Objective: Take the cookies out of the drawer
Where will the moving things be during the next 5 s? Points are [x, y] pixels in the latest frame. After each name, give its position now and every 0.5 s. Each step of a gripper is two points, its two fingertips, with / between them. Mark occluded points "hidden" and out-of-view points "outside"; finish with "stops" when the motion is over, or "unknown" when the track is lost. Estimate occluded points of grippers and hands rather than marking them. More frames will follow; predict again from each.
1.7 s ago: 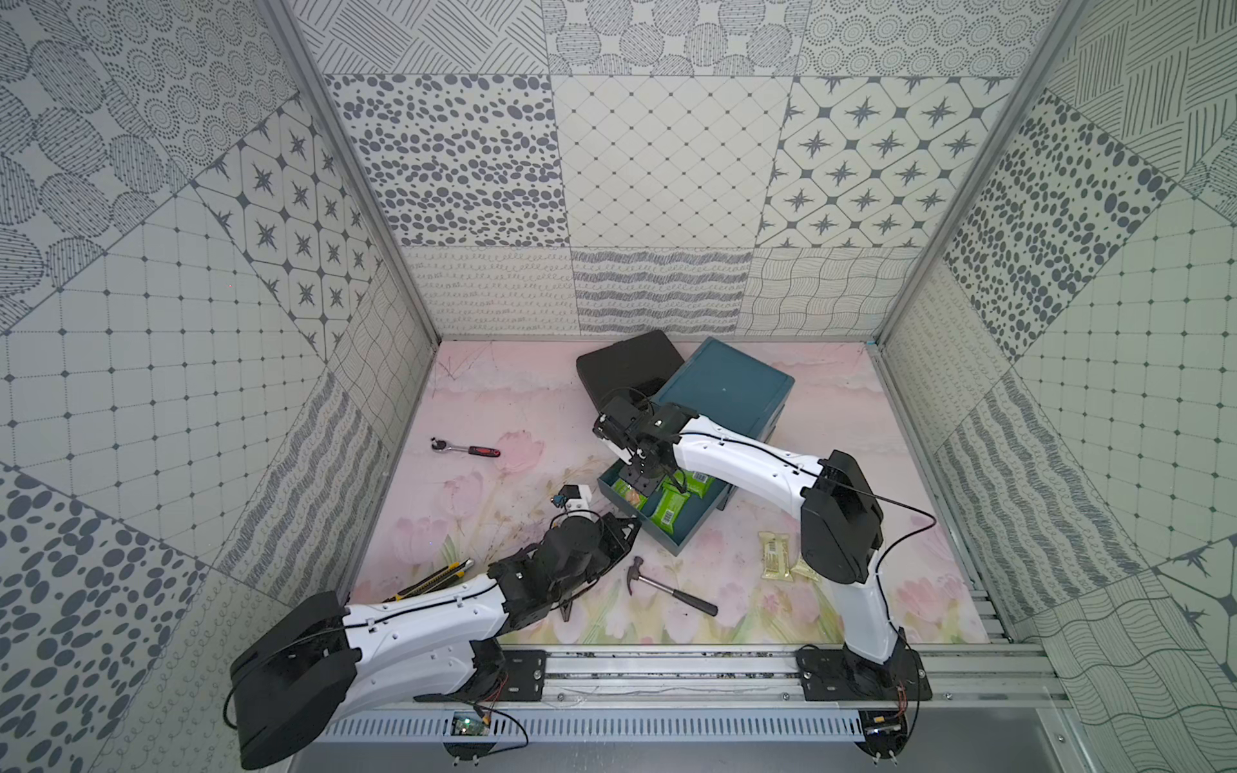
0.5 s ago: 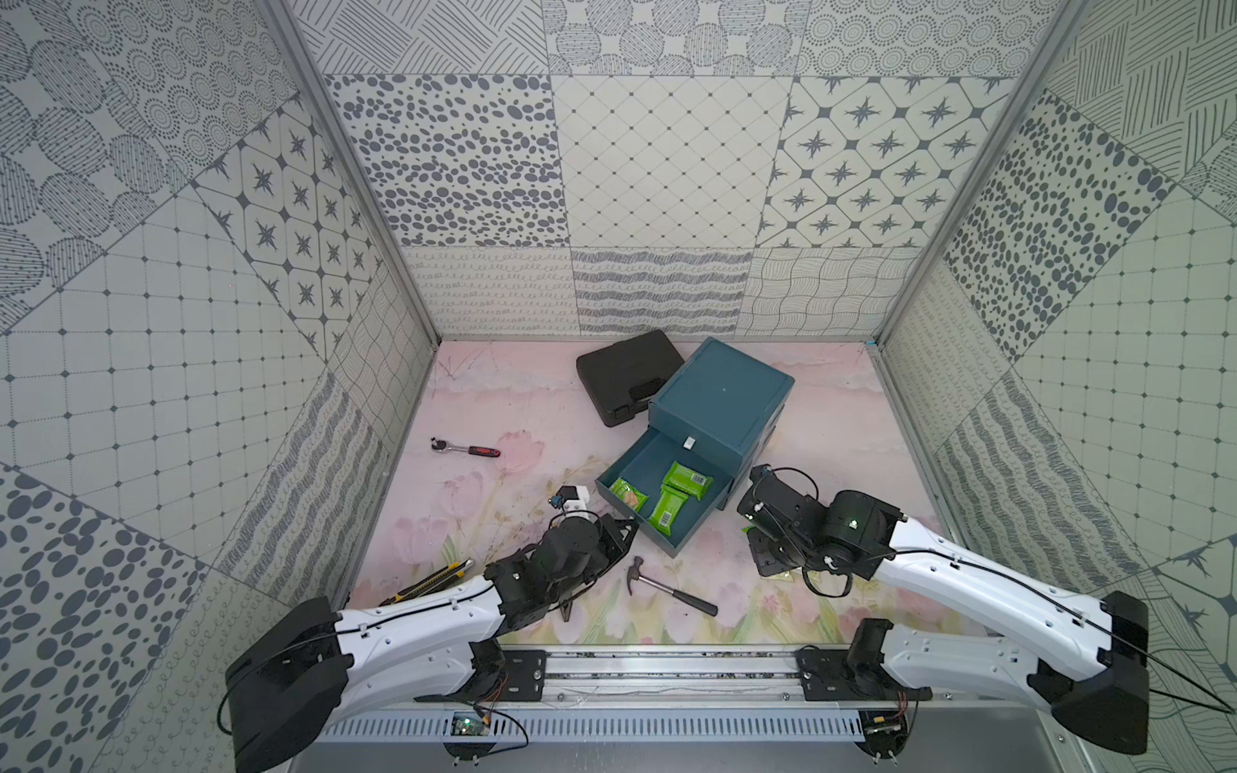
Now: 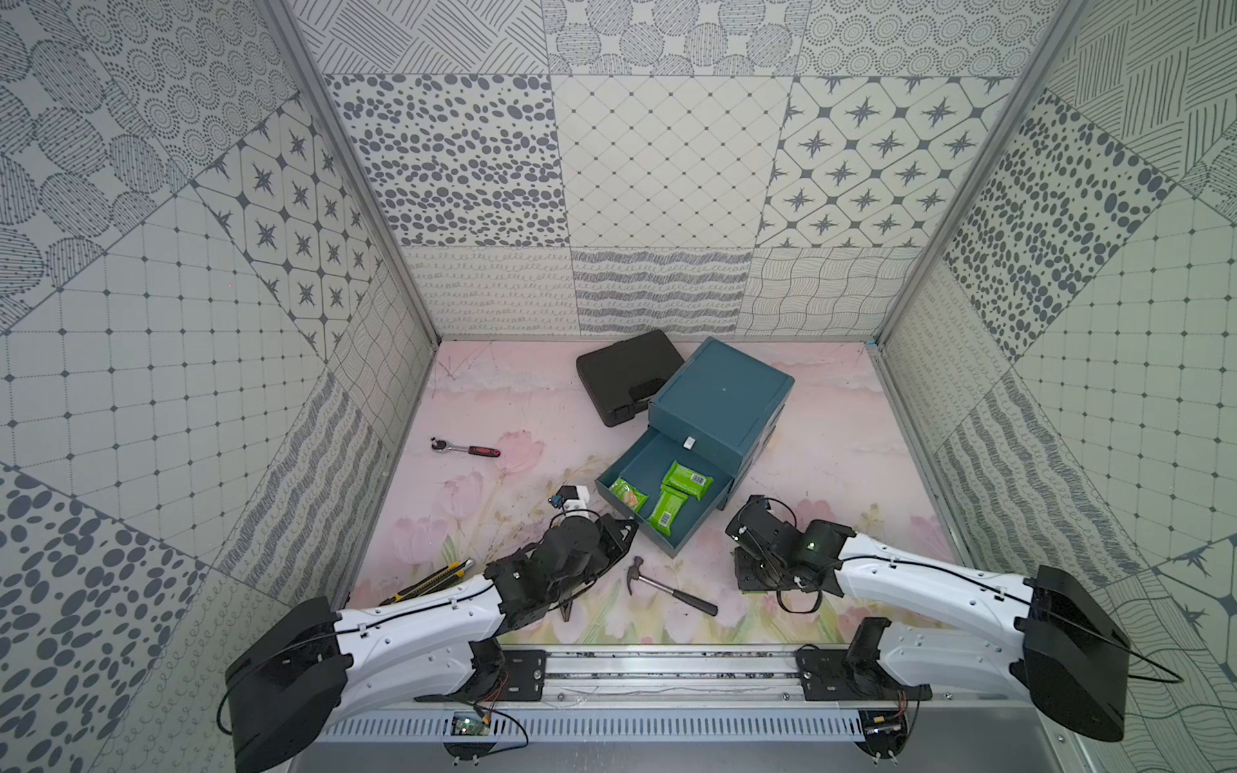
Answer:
right gripper: [736, 562]/[740, 578] [713, 538]/[722, 553] [690, 513]/[704, 528] [667, 489]/[686, 502] [667, 488]/[686, 500] [667, 488]/[685, 500] [667, 490]/[683, 502] stops

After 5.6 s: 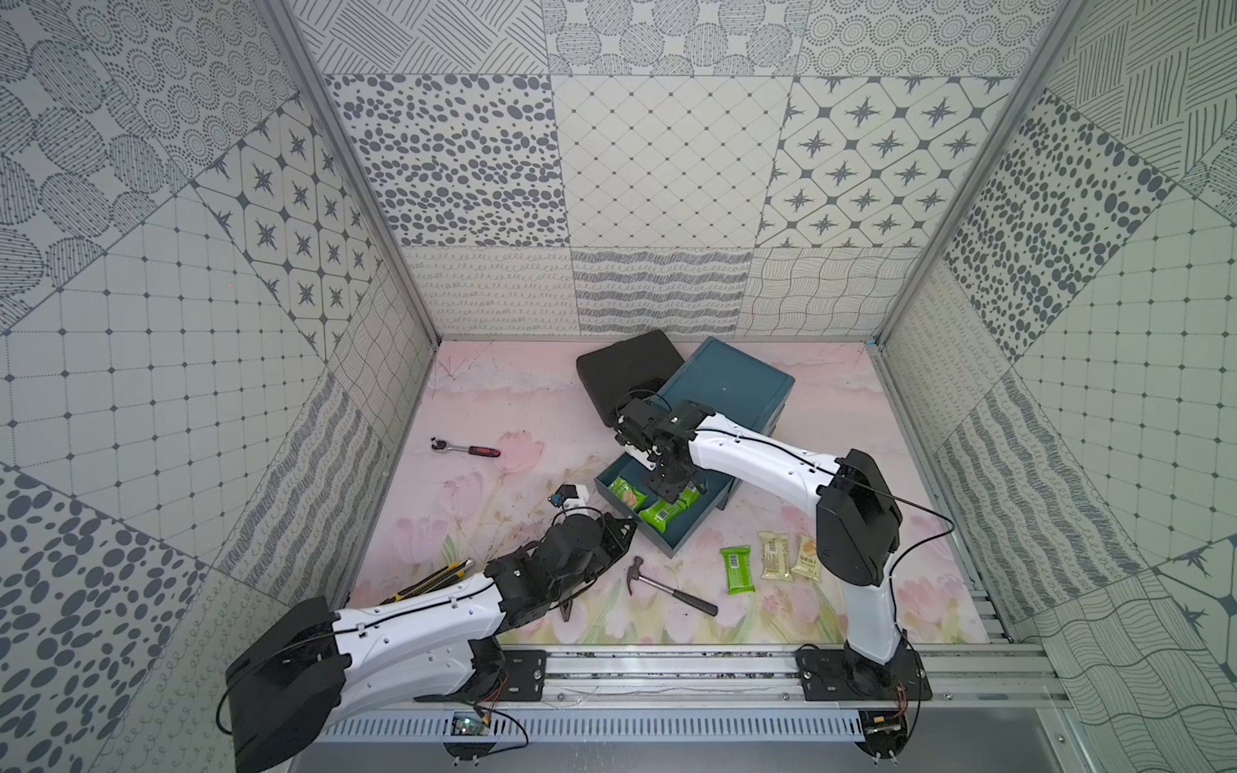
green cookie packet: [680, 499] [679, 495] [673, 483] hidden [800, 535] [788, 516] [785, 507] stops
right gripper: [663, 493]/[673, 501] [661, 490]/[671, 498] [663, 479]/[672, 487] [707, 478]/[716, 486] [781, 513]/[789, 519] [782, 501]/[792, 504] [775, 487]/[787, 494] [752, 464]/[759, 483] [675, 473]/[681, 490] [637, 490]/[645, 506] [630, 504]/[640, 518]

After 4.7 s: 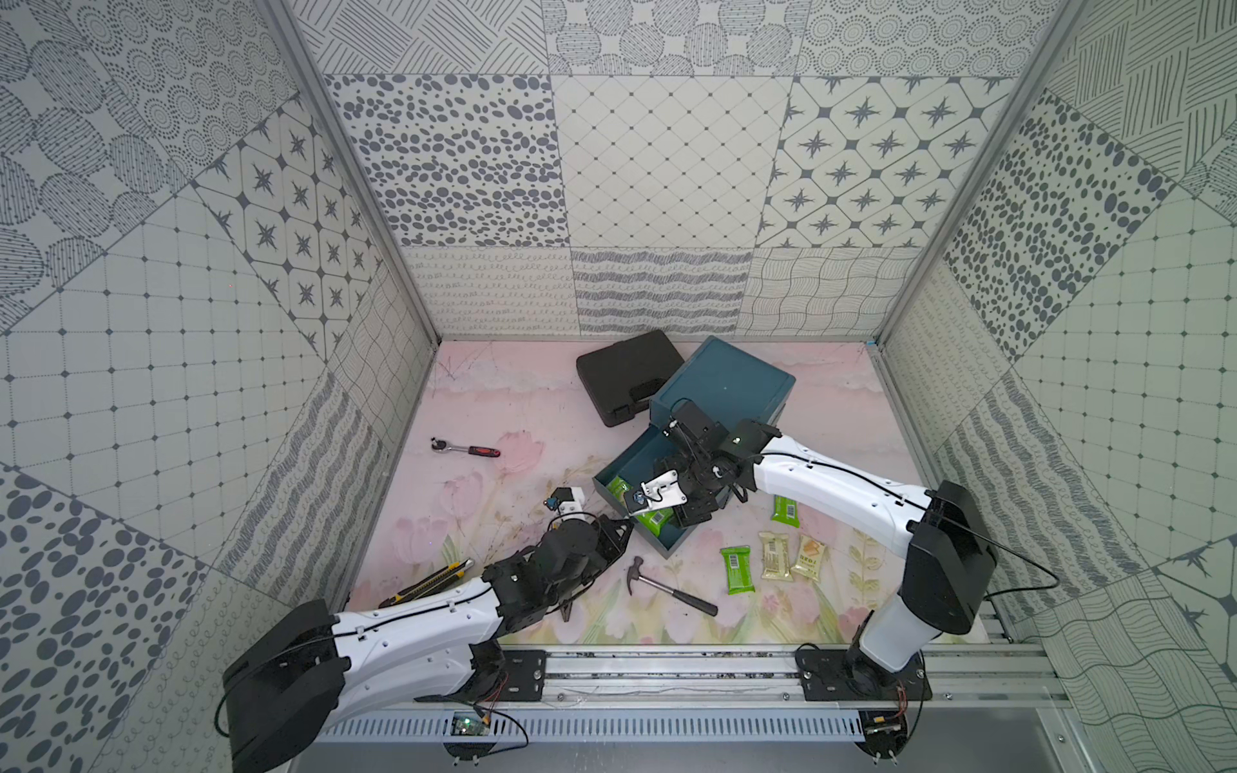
green cookie packet: [659, 514] [656, 516] [654, 516] [653, 516] [653, 514] [649, 506] [652, 504] [696, 504] [745, 510] [765, 516] [758, 513]
right gripper: [632, 499]/[642, 514] [629, 507]/[639, 521] [628, 511]/[635, 522] [630, 513]/[636, 523] [633, 512]/[639, 522] [639, 501]/[643, 511] [649, 492]/[650, 504] [696, 499]/[698, 509] [743, 507]/[746, 516] [759, 507]/[763, 517] [751, 501]/[758, 513]

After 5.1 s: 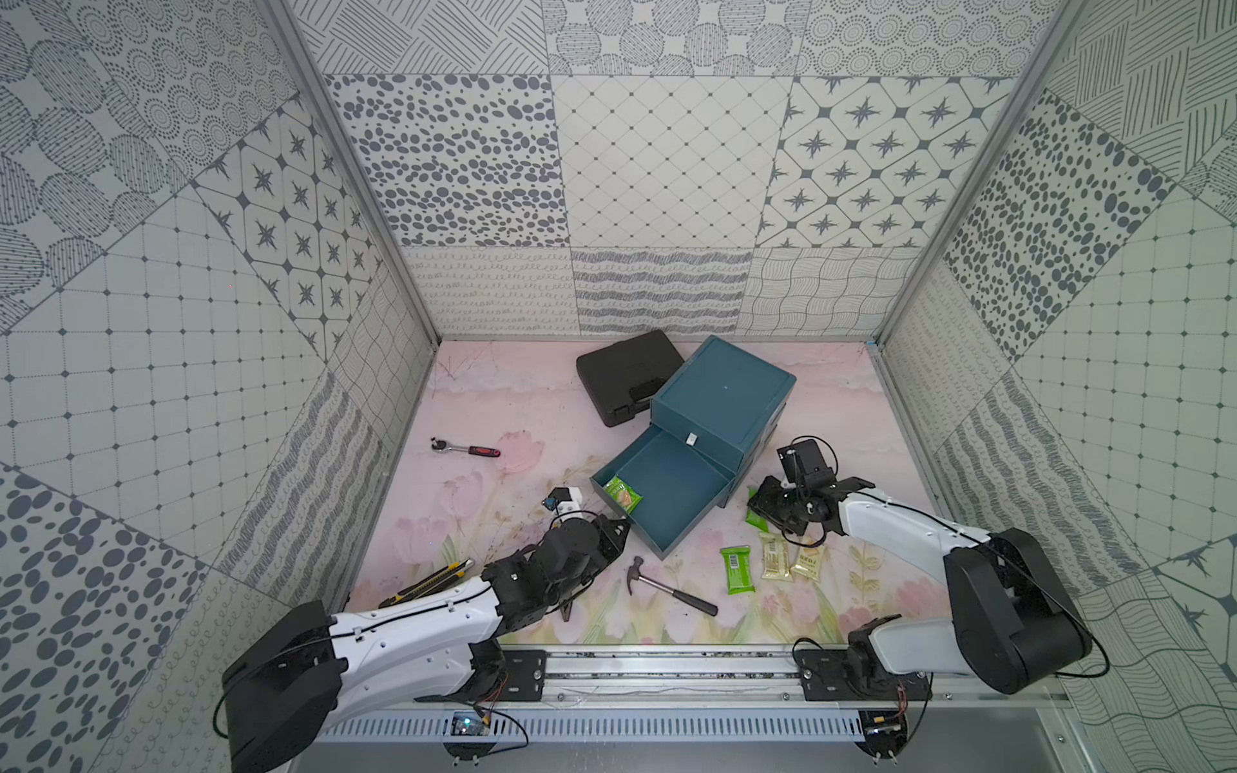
green cookie packet: [622, 493] [622, 493] [622, 493] [622, 493] [622, 493] hidden [641, 484] [644, 487] [644, 484] [656, 470] [752, 482]
right gripper: [750, 501]/[758, 514] [763, 483]/[771, 502] [692, 486]/[707, 504] [636, 487]/[654, 504] [613, 489]/[630, 503] [620, 485]/[634, 498] [633, 480]/[645, 492] [632, 486]/[643, 497] [632, 484]/[642, 494] [653, 471]/[661, 480] [746, 477]/[753, 487]

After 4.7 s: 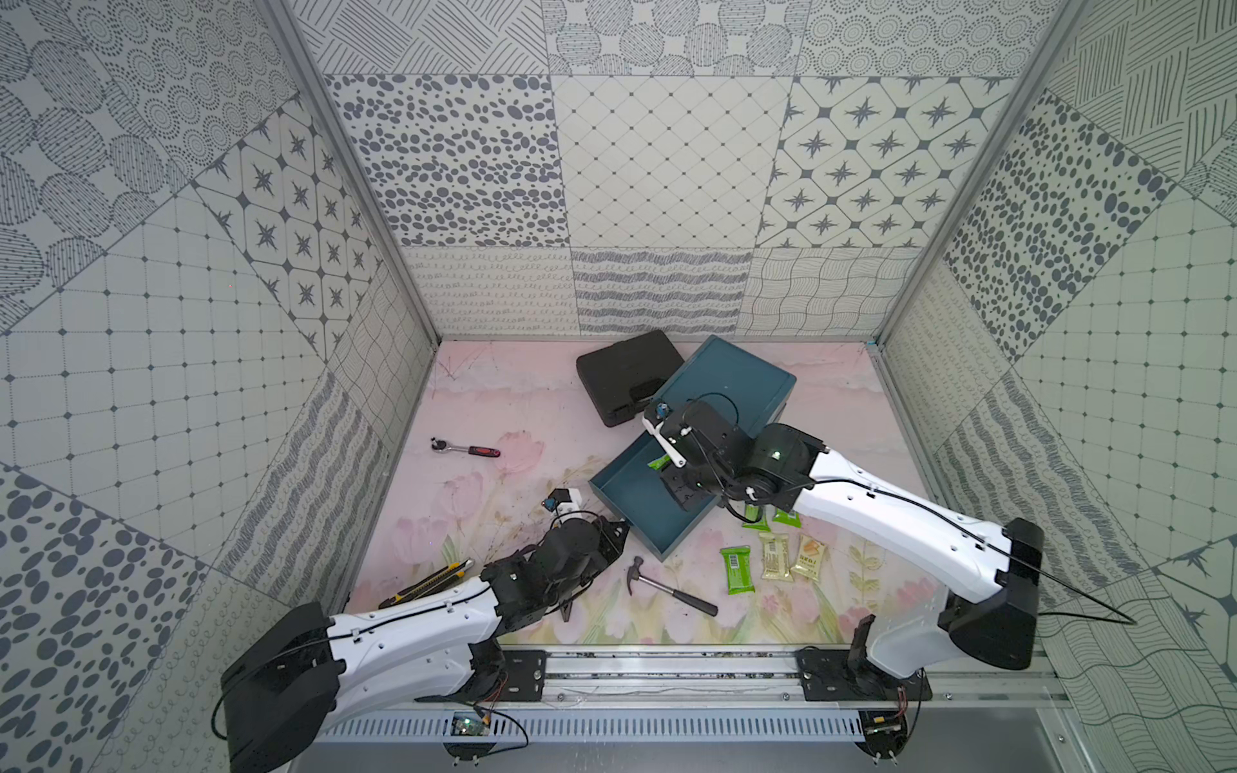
green cookie packet: [665, 462] [810, 495] [812, 499] stops
teal drawer: [661, 489] [663, 487] [664, 485] [666, 483] [667, 481] [674, 474] [681, 467] [701, 447] [716, 432] stops
left gripper: [618, 520]/[626, 526] [622, 516]/[630, 522] [624, 515]/[632, 520] [626, 513]/[634, 519] [628, 512]/[636, 518] [637, 503]/[645, 509] [646, 495]/[653, 500] [669, 476]/[677, 482] [689, 461]/[696, 467] [694, 458]/[701, 464] [679, 481]/[689, 489]
right gripper: [667, 464]/[675, 473] [798, 485]/[806, 497] [803, 461]/[810, 476] [807, 437]/[814, 455] [812, 414]/[818, 435] [774, 413]/[782, 433] [736, 412]/[747, 431] stops

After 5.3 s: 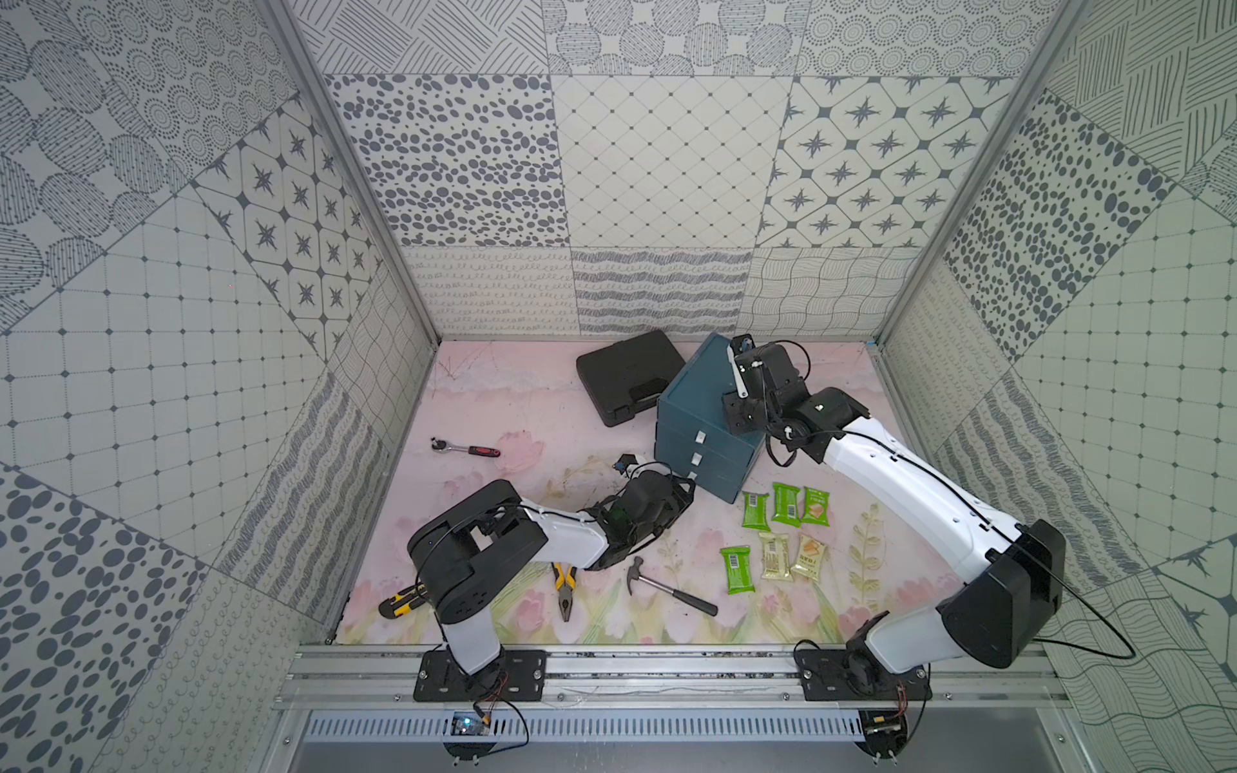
teal drawer: [717, 448] [717, 448] [717, 448] [717, 448] [703, 465] [689, 483] [676, 499] stops
left gripper: [684, 479]/[694, 487] [688, 472]/[700, 479] [688, 473]/[696, 479] [686, 475]/[694, 481] [672, 494]/[680, 499] [656, 512]/[664, 518] [642, 528]/[649, 533] [635, 534]/[643, 540] stops
right gripper: [729, 412]/[740, 431] [727, 410]/[738, 429] [727, 410]/[738, 429] [725, 410]/[737, 429] [725, 410]/[736, 429] [725, 410]/[736, 429] [723, 409]/[735, 429] [681, 447]/[697, 465] [644, 489]/[661, 504] [638, 501]/[653, 514] [636, 502]/[649, 514]

